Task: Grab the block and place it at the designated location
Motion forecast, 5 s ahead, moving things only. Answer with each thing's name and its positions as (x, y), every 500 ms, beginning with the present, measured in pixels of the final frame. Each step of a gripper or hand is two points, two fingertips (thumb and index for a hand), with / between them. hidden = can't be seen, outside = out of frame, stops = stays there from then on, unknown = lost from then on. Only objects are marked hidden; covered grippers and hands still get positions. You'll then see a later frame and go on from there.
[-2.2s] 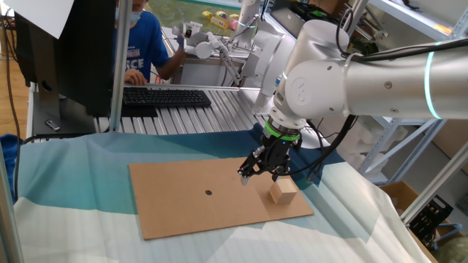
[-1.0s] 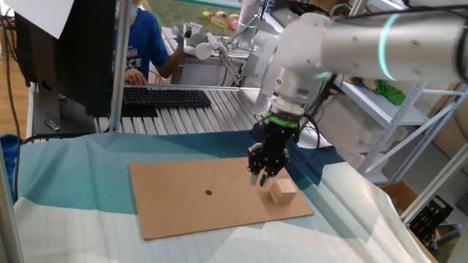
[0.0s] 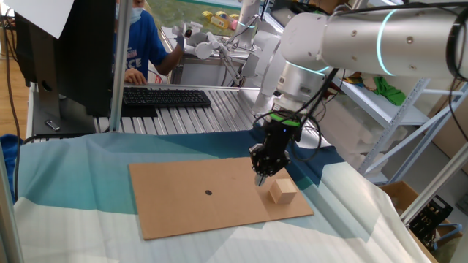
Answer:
robot gripper: (257, 185)/(260, 186) (257, 184)/(260, 185) (256, 178)/(259, 179) (262, 173)/(265, 173) (268, 170)/(271, 170) (273, 167)/(276, 168) (279, 164)/(282, 165) (279, 166)/(282, 166) (279, 167)/(282, 168) stops
hand on the left: (146, 81)/(142, 84) (146, 81)/(142, 84) (146, 81)/(142, 84) (146, 81)/(142, 83) (145, 81)/(141, 83) (145, 81)/(141, 83) (144, 80)/(140, 83) (141, 81)/(137, 83) (137, 81)/(133, 84) (135, 81)/(131, 84) (138, 78)/(135, 81)
hand on the right: (180, 36)/(189, 32) (180, 35)/(189, 32) (180, 33)/(189, 30) (185, 34)/(194, 30) (189, 35)/(199, 31) (193, 36)/(203, 33) (197, 37)/(207, 34) (198, 38)/(207, 35) (198, 39)/(208, 35) (199, 39)/(208, 36) (194, 37)/(203, 33)

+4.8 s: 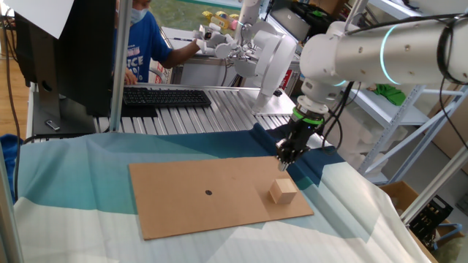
hand on the right: (199, 39)/(208, 36) (186, 33)/(196, 28) (167, 26)/(176, 22) (164, 31)/(173, 26) (162, 33)/(171, 28) (162, 34)/(171, 28) (165, 34)/(173, 29) (168, 34)/(177, 30) (171, 36)/(180, 31) stops

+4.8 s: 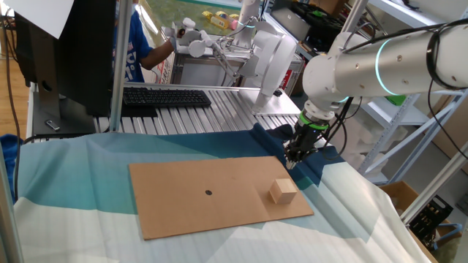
robot gripper: (288, 168)/(291, 169) (287, 171)/(290, 172) (287, 175)/(290, 176) (286, 178)/(289, 179) (285, 179)/(288, 180) (285, 179)/(288, 180) (286, 179)/(289, 180) (286, 179)/(289, 180) (284, 181)/(287, 181) (282, 182)/(286, 182) (279, 181)/(290, 181)
hand on the right: (173, 37)/(181, 33) (173, 40)/(181, 35) (172, 42)/(181, 38) (171, 43)/(180, 39) (170, 40)/(179, 36) (175, 30)/(184, 25) (179, 19)/(188, 14) stops

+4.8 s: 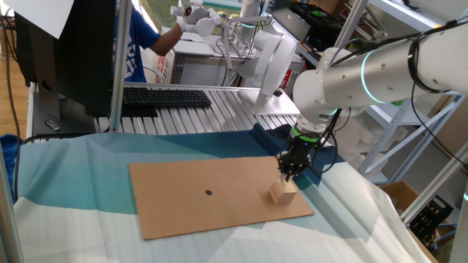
robot gripper: (282, 182)/(287, 182) (276, 179)/(294, 180) (272, 177)/(300, 180) (272, 180)/(300, 183) (272, 183)/(298, 186) (272, 185)/(296, 186) (273, 186)/(295, 187) (274, 187)/(293, 187) (274, 188)/(292, 186) (275, 188)/(293, 186) (278, 186)/(295, 183)

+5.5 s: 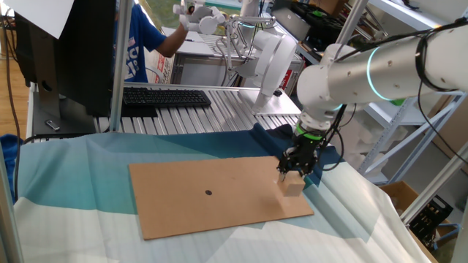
wooden block: (291, 183) (290, 183) (290, 183) (290, 183) (291, 180) (297, 178) (308, 180) (312, 180) (312, 180) (308, 180) (301, 179)
robot gripper: (282, 181)/(301, 180) (281, 180)/(301, 179) (281, 180)/(301, 180) (281, 180)/(301, 180) (282, 177)/(302, 177) (288, 174)/(308, 174) (299, 175)/(318, 175) (303, 176)/(322, 176) (302, 176)/(322, 176) (299, 176)/(319, 176) (291, 175)/(311, 175)
hand on the right: (181, 15)/(191, 9) (181, 15)/(191, 9) (177, 14)/(186, 8) (173, 15)/(182, 8) (175, 14)/(184, 7) (182, 14)/(192, 8) (190, 16)/(199, 11) (193, 17)/(202, 12) (192, 17)/(202, 12) (189, 17)/(199, 12) (182, 15)/(191, 10)

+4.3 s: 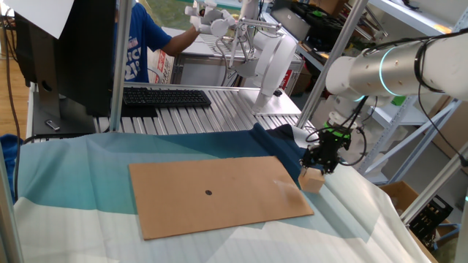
wooden block: (312, 180) (304, 180) (296, 179) (290, 178) (282, 180) (283, 182) (284, 182) (282, 181) (283, 182) (282, 181) (271, 180)
robot gripper: (302, 176)/(322, 176) (294, 175)/(314, 175) (286, 174)/(307, 174) (279, 174)/(301, 174) (273, 176)/(293, 176) (273, 178)/(294, 178) (274, 178)/(294, 178) (274, 177)/(293, 177) (274, 177)/(294, 177) (273, 176)/(292, 176) (262, 175)/(282, 176)
hand on the right: (192, 18)/(202, 12) (185, 16)/(194, 11) (178, 14)/(187, 9) (172, 13)/(181, 7) (168, 16)/(176, 10) (168, 17)/(176, 11) (181, 20)/(190, 15) (189, 25)/(198, 20) (191, 28)/(200, 23) (190, 28)/(199, 23) (178, 25)/(187, 19)

